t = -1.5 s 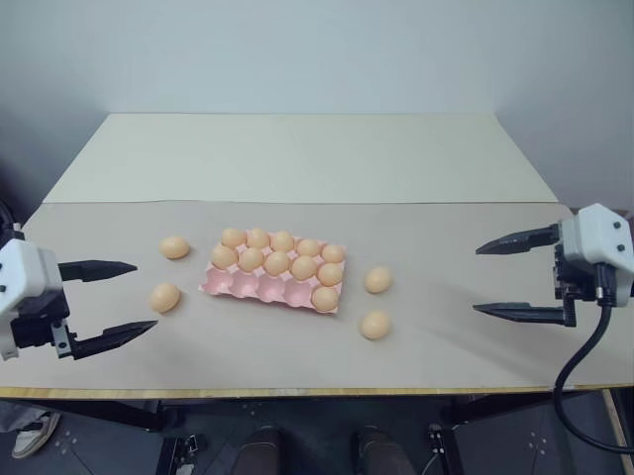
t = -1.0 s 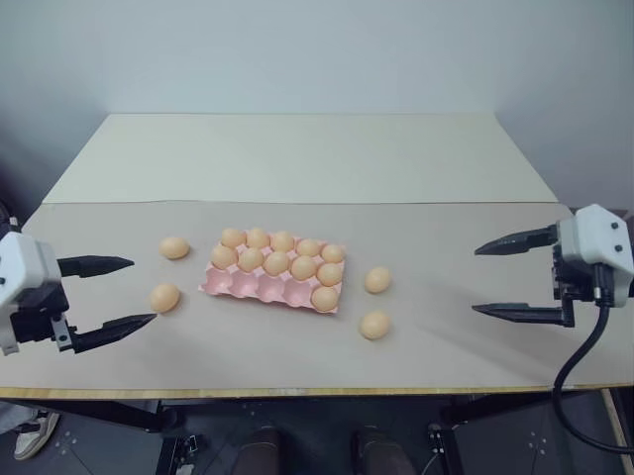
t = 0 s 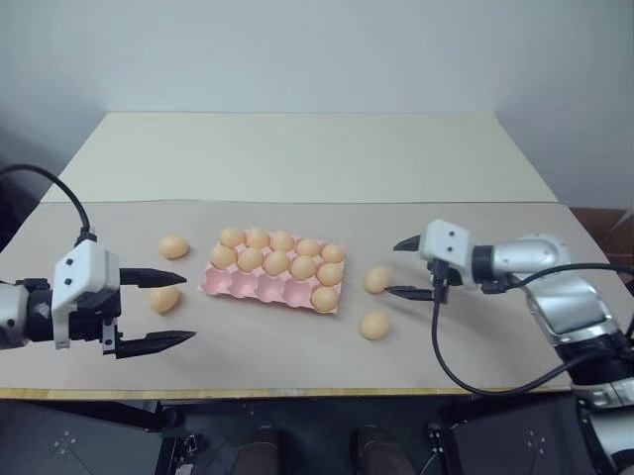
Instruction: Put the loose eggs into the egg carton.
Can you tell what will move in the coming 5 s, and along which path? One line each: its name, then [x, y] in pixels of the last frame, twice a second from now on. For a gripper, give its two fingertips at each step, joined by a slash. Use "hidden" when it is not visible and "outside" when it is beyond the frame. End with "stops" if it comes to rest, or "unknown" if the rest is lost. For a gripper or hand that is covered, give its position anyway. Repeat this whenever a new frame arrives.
brown egg: [377, 280] [378, 277] [378, 274] [352, 271] [311, 277] [295, 289] stops
left gripper: [187, 280]/[196, 333] [185, 284]/[194, 338] [182, 288]/[193, 342] [166, 296]/[178, 347] [154, 305]/[167, 356] [154, 305]/[166, 356] [163, 296]/[175, 347] [166, 297]/[177, 350] [166, 299]/[177, 351] [172, 300]/[182, 352] [179, 301]/[189, 352]
right gripper: [392, 248]/[383, 288] [383, 253]/[377, 286] [374, 258]/[371, 283] [345, 254]/[344, 284] [303, 254]/[305, 292] [308, 251]/[310, 301] [369, 251]/[362, 302] [418, 271]/[413, 322] [440, 280]/[436, 333] [413, 290]/[411, 339] [372, 301]/[373, 345]

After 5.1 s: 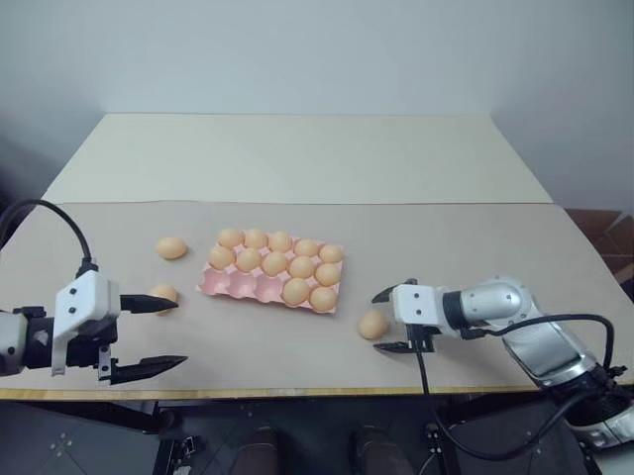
brown egg: [373, 325] [339, 295] [305, 265] [278, 268] [270, 277] [263, 287] stops
brown egg: [163, 298] [162, 298] [160, 298] [159, 298] [157, 299] [156, 300] [158, 299] [160, 298] [160, 298] [163, 303] [184, 288]
left gripper: [179, 305]/[188, 357] [169, 311]/[180, 362] [159, 317]/[171, 366] [152, 323]/[166, 371] [151, 323]/[164, 371] [149, 323]/[162, 371] [143, 318]/[161, 365] [141, 305]/[165, 347] [154, 277]/[185, 303] [171, 290]/[193, 306] [198, 276]/[211, 290]
right gripper: [371, 301]/[372, 345] [338, 274]/[340, 312] [305, 248]/[307, 278] [281, 239]/[284, 273] [276, 230]/[281, 272] [271, 221]/[278, 270] [307, 239]/[311, 290] [335, 256]/[337, 307] [339, 255]/[336, 307] [344, 252]/[337, 303] [348, 247]/[338, 298]

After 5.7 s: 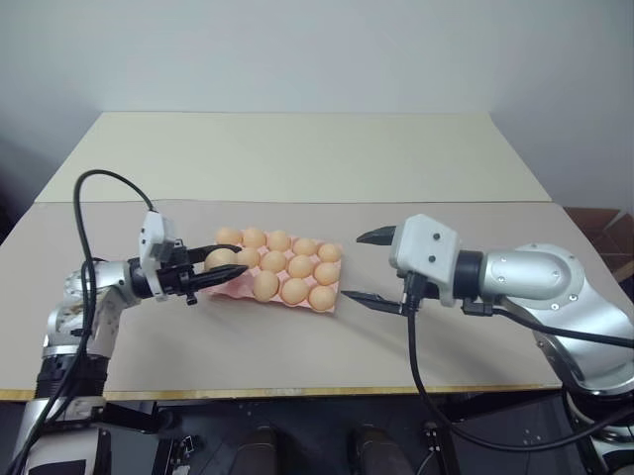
brown egg: [221, 262] [236, 280] stops
brown egg: hidden [169, 247] [169, 247] [169, 247] [169, 247] [169, 247] [171, 246] [173, 246] [173, 249] [192, 257] [211, 278]
left gripper: [242, 248]/[249, 266] [239, 242]/[251, 275] [174, 273]/[194, 309] [134, 287]/[161, 320] [94, 256]/[137, 282] [133, 232]/[171, 252] [157, 233]/[188, 249] [169, 237]/[194, 252] [170, 238]/[192, 255] [192, 243]/[212, 267] [208, 236]/[227, 271]
right gripper: [356, 239]/[341, 291] [357, 241]/[341, 292] [352, 251]/[341, 304] [349, 257]/[339, 310] [346, 259]/[337, 311] [347, 252]/[334, 303] [351, 249]/[336, 300] [354, 248]/[338, 298] [357, 247]/[339, 296] [356, 242]/[338, 291] [361, 241]/[341, 290]

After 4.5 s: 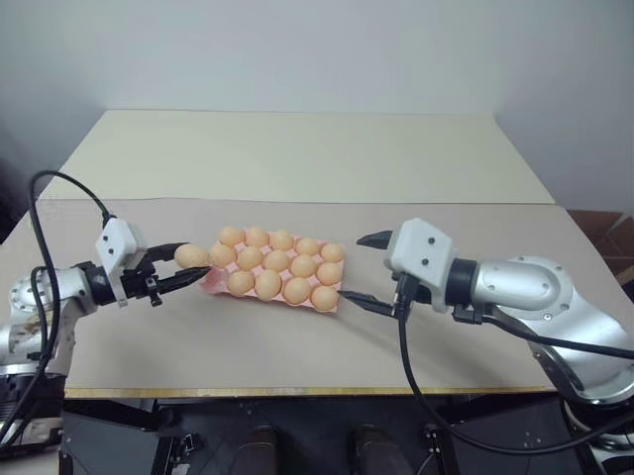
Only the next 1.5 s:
brown egg: [192, 257] [211, 278] stops
left gripper: [192, 243]/[212, 267] [208, 236]/[227, 271] [170, 243]/[190, 285] [118, 259]/[144, 309]
right gripper: [356, 242]/[338, 291] [361, 241]/[341, 290] [374, 246]/[355, 295] [427, 264]/[421, 317]

